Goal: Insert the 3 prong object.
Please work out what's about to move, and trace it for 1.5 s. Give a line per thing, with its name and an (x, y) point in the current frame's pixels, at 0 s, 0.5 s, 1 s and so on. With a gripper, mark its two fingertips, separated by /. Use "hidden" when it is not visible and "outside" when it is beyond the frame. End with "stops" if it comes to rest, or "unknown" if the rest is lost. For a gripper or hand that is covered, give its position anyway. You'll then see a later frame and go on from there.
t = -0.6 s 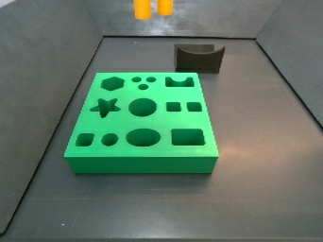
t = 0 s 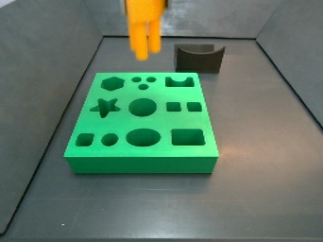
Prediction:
orange three-prong peg: (145, 18) (139, 34) (140, 44) (142, 54)
robot gripper: (124, 14)/(166, 7) (123, 35)/(159, 26) (126, 46)/(159, 37) (129, 57)/(159, 48)

